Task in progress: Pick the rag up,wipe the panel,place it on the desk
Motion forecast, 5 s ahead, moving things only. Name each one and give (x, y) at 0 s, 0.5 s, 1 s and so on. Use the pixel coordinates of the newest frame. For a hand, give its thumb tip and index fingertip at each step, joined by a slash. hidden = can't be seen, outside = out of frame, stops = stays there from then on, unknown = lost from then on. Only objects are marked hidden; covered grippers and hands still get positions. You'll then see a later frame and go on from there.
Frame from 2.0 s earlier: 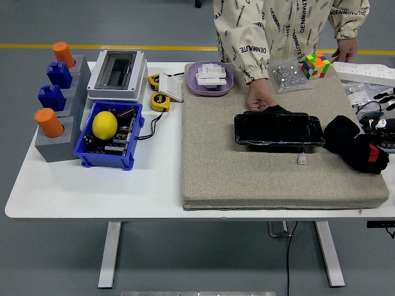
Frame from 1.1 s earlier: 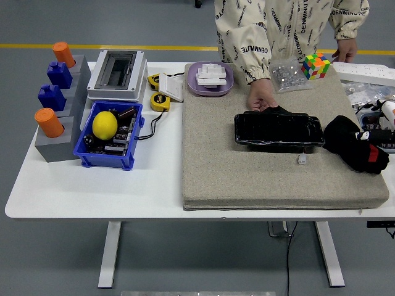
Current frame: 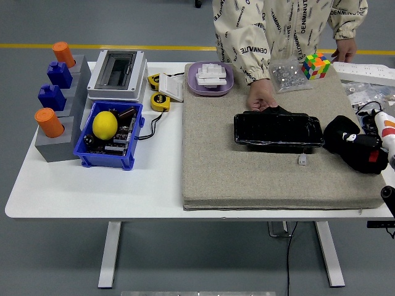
black rag with red tag: (355, 146) (355, 146) (355, 146) (354, 146) (354, 146) (354, 146) (354, 147) (354, 147) (355, 149) (360, 145) (360, 137)
robot hand: (343, 136)/(358, 115) (345, 142)/(359, 122) (340, 144)/(355, 123) (334, 145)/(353, 125) (339, 143)/(354, 123) (338, 146)/(355, 128) (339, 155)/(357, 136) (341, 150)/(354, 137) (344, 151)/(357, 139) (350, 146)/(363, 134) (349, 137)/(362, 126)

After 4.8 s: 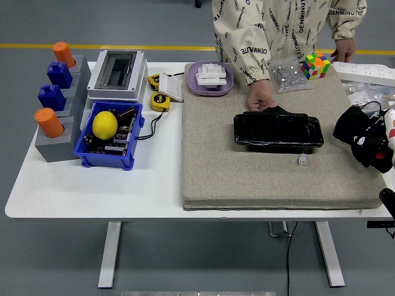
black rag with red tag: (365, 139) (354, 134) (342, 133) (324, 134) (293, 130) (257, 133) (238, 135) (264, 131) (305, 129) (335, 130) (325, 127)
robot hand: (354, 140)/(367, 129) (342, 133)/(354, 123) (330, 131)/(341, 121) (310, 132)/(320, 123) (279, 131)/(287, 120) (243, 136)/(248, 124) (227, 138)/(233, 126) (254, 132)/(262, 121) (295, 129)/(304, 120) (326, 130)/(335, 121) (315, 128)/(324, 118)

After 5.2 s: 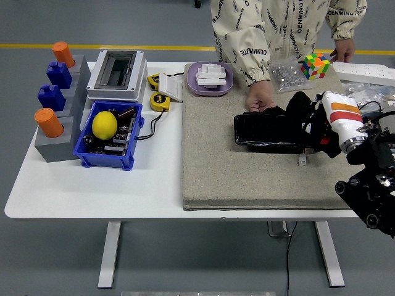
black rag with red tag: (313, 124) (264, 126) (229, 134) (257, 130) (301, 128) (338, 131) (333, 130) (303, 128) (255, 131) (232, 136) (248, 133)
robot hand: (302, 126)/(311, 115) (253, 128)/(260, 117) (219, 138)/(223, 126) (249, 131)/(256, 120) (293, 128)/(301, 118) (328, 133)/(337, 123) (323, 131)/(331, 121) (290, 131)/(295, 119) (242, 136)/(244, 124) (220, 140)/(221, 128) (239, 134)/(245, 123)

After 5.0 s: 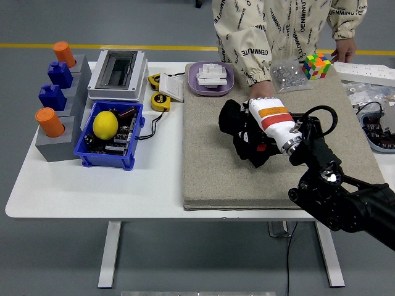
black rag with red tag: (248, 133) (289, 128) (326, 126) (339, 126) (354, 131) (364, 133) (354, 148) (357, 147) stops
robot hand: (239, 134)/(245, 123) (281, 131)/(288, 120) (318, 127)/(326, 117) (330, 128)/(338, 117) (344, 131)/(354, 120) (354, 134)/(363, 122) (351, 140)/(357, 125) (348, 139)/(357, 121) (356, 117)/(367, 97) (371, 93)/(384, 84) outside
human hand on the right: (331, 55)/(339, 64) (331, 55)/(339, 64) (331, 55)/(339, 64) (331, 55)/(339, 64) (331, 55)/(339, 64) (331, 55)/(339, 64) (330, 55)/(338, 64) (330, 55)/(338, 64) (330, 55)/(338, 64) (356, 38)/(362, 36) (351, 95)/(375, 105)

